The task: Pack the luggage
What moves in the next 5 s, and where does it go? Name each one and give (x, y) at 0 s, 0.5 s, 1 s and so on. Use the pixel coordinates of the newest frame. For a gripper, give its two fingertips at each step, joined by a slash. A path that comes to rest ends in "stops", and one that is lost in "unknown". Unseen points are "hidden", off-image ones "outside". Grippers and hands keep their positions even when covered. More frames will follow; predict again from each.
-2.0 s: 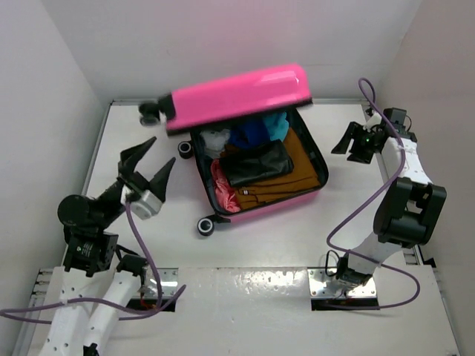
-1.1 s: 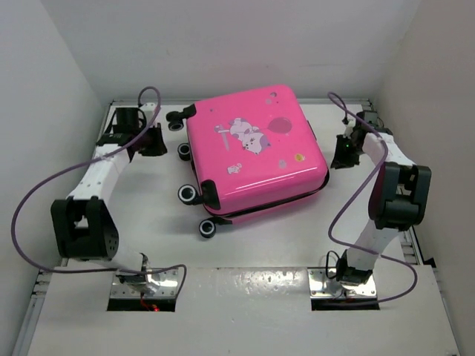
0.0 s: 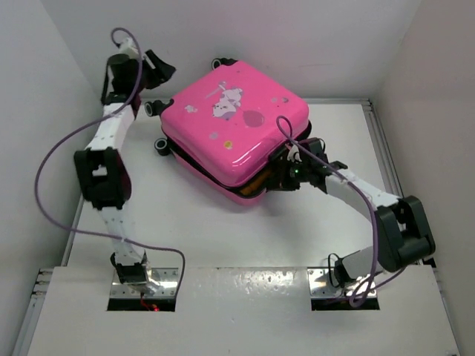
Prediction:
pink suitcase: (234, 131) (234, 131) (234, 131) (234, 131) (234, 131) (234, 131) (227, 132) (206, 126) (195, 126) (186, 134) (186, 140)
robot's left gripper: (160, 73)/(172, 67) (190, 116)/(201, 127) (273, 163)/(277, 173) (296, 175)/(301, 185) (287, 165)/(295, 175) (286, 165)/(291, 172) (280, 172)/(280, 173) (220, 189)/(220, 190) (184, 184)/(184, 185) (161, 192)/(160, 193) (157, 193)/(154, 216)
robot's right gripper: (268, 187)/(268, 187) (309, 152)/(312, 153) (341, 147)/(344, 149) (355, 156)/(358, 158) (352, 162)/(355, 165) (352, 163)/(355, 165) (348, 163)/(350, 165) (328, 167)/(330, 168) (301, 172)/(303, 172) (283, 169)/(285, 169) (288, 135)/(292, 135)

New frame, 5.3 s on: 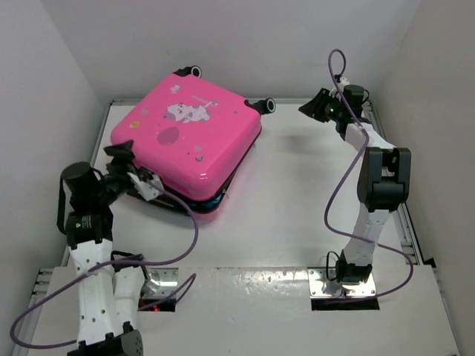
pink suitcase: (187, 143) (187, 143) (187, 146) (186, 149) (188, 149) (208, 155) (220, 161) (221, 160) (215, 149) (211, 140) (211, 136)
robot's left gripper: (133, 141)/(147, 168) (80, 44)/(90, 47) (136, 111)/(140, 112) (126, 116)/(128, 117) (142, 121)/(144, 121) (190, 106)/(193, 107) (138, 60)/(156, 59) (96, 100)/(112, 92) (93, 162)/(111, 150) (124, 175)/(139, 165) (139, 161)/(149, 153)
robot's right gripper: (300, 109)/(304, 110) (297, 119)/(300, 121) (272, 133)/(276, 134) (261, 123)/(265, 123) (282, 134)/(285, 134) (296, 161)/(297, 161) (270, 202)/(270, 201) (252, 223)/(252, 222) (224, 210)/(224, 208) (242, 190)/(243, 187) (260, 184)/(265, 179)

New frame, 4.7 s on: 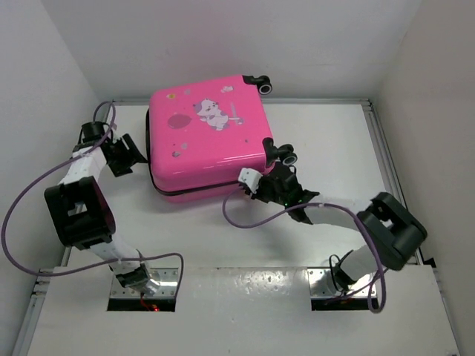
pink suitcase: (211, 138) (211, 135) (213, 133) (215, 128) (215, 123) stops
robot's left gripper: (132, 169)/(145, 160) (140, 157)/(150, 150) (142, 154)/(154, 146) (146, 157)/(160, 148) (148, 158)/(162, 149) (156, 152)/(162, 147) (157, 152)/(163, 148) (158, 152)/(163, 148) (158, 152)/(163, 148) (158, 151)/(160, 149) (155, 151)/(157, 149)
robot's right gripper: (249, 188)/(251, 183) (264, 187)/(267, 185) (274, 192)/(274, 192) (272, 164)/(272, 164) (274, 152)/(279, 152) (271, 160)/(273, 159) (267, 165)/(273, 164) (266, 161)/(271, 159) (264, 156)/(265, 156) (266, 156)/(266, 156) (279, 153)/(279, 153)

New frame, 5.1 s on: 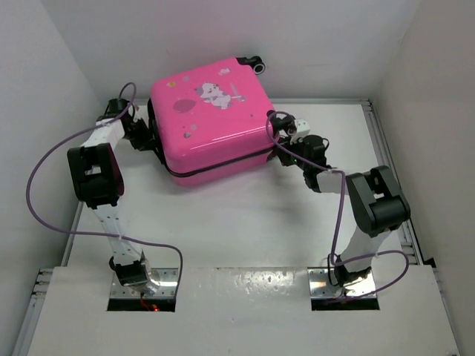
pink suitcase: (214, 121) (209, 116) (205, 113) (209, 113) (220, 114) (231, 116) (224, 122) (198, 129) (183, 133) stops
robot's left gripper: (153, 148)/(155, 146) (146, 140)/(149, 138) (142, 132)/(144, 132) (141, 128)/(146, 128) (144, 121)/(161, 125) (98, 76)/(125, 76) (116, 104)/(140, 103) (99, 111)/(117, 110) (93, 139)/(108, 135) (101, 140)/(118, 136) (90, 143)/(114, 139)
robot's right gripper: (279, 149)/(279, 149) (274, 138)/(274, 138) (266, 120)/(266, 120) (261, 103)/(261, 103) (276, 110)/(276, 110) (281, 118)/(281, 118) (274, 128)/(274, 128) (240, 159)/(240, 159) (221, 167)/(221, 167) (248, 143)/(248, 143) (243, 158)/(248, 150)

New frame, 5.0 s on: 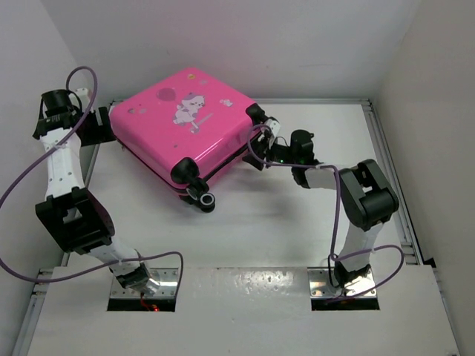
pink suitcase: (183, 133) (183, 133) (183, 131) (182, 125) (180, 124) (173, 123) (167, 122) (166, 121) (164, 120) (162, 120) (160, 119)
robot's left gripper: (90, 142)/(114, 137) (96, 155)/(121, 149) (95, 165)/(119, 157) (109, 163)/(130, 153) (108, 151)/(128, 141) (109, 149)/(133, 142) (130, 168)/(153, 164) (135, 178)/(155, 171) (139, 176)/(153, 169) (127, 173)/(141, 167) (119, 172)/(135, 166)
robot's right gripper: (243, 157)/(248, 150) (233, 168)/(238, 159) (227, 163)/(230, 160) (223, 158)/(223, 158) (215, 154)/(215, 154) (200, 158)/(200, 158) (192, 159)/(192, 159) (197, 157)/(197, 157) (210, 152)/(210, 152) (232, 144)/(232, 144) (238, 135)/(238, 135)

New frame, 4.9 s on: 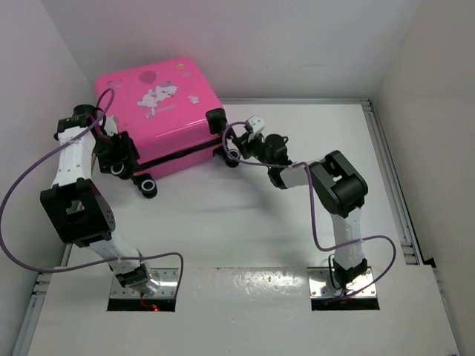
pink suitcase: (160, 119) (157, 119) (156, 119) (156, 119) (156, 119) (160, 119) (160, 119) (162, 119) (164, 119) (183, 125) (204, 133)
robot's left gripper: (120, 172)/(136, 166) (113, 169)/(129, 166) (111, 165)/(127, 165) (111, 163)/(126, 166) (110, 160)/(126, 163) (115, 149)/(142, 157) (64, 117)/(92, 108) (74, 132)/(92, 121) (84, 121)/(102, 116) (118, 121)/(135, 124) (150, 93)/(169, 102)
robot's right gripper: (237, 138)/(237, 138) (235, 124)/(235, 124) (226, 111)/(226, 111) (223, 103)/(223, 103) (223, 104)/(224, 103) (255, 102)/(264, 100) (249, 94)/(255, 94) (237, 112)/(244, 113) (221, 120)/(230, 117) (236, 158)/(242, 149) (240, 201)/(243, 188)

